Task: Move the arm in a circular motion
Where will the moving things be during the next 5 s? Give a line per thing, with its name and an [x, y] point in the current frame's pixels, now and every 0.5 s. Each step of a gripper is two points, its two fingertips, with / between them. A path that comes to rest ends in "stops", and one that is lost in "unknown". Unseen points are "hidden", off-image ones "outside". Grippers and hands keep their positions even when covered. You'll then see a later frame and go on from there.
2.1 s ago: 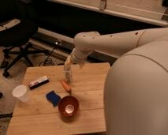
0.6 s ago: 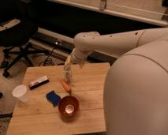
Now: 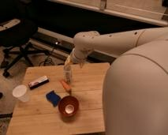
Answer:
robot's right gripper: [65, 65]/[80, 66] [61, 63]/[76, 62] [70, 57]/[76, 57] [87, 57]/[88, 57] [97, 66]/[98, 66] [89, 74]/[90, 73] [66, 69]/[67, 68] [61, 54]/[62, 53] [76, 55]/[77, 54] [96, 63]/[96, 63] [95, 77]/[96, 77]

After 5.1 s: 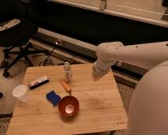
robot's right gripper: [94, 79]/[95, 78] [70, 75]/[71, 74] [55, 58]/[56, 58] [72, 53]/[73, 53] [94, 65]/[95, 65] [90, 76]/[91, 75] [64, 78]/[65, 77] [49, 56]/[49, 56] [65, 47]/[66, 47] [92, 64]/[92, 64] [93, 79]/[94, 79]

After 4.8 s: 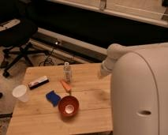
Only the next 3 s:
robot's right gripper: [98, 76]/[99, 76] [81, 80]/[82, 80] [48, 68]/[49, 67] [55, 50]/[55, 49] [83, 54]/[84, 54] [96, 72]/[97, 72] [86, 84]/[87, 83]

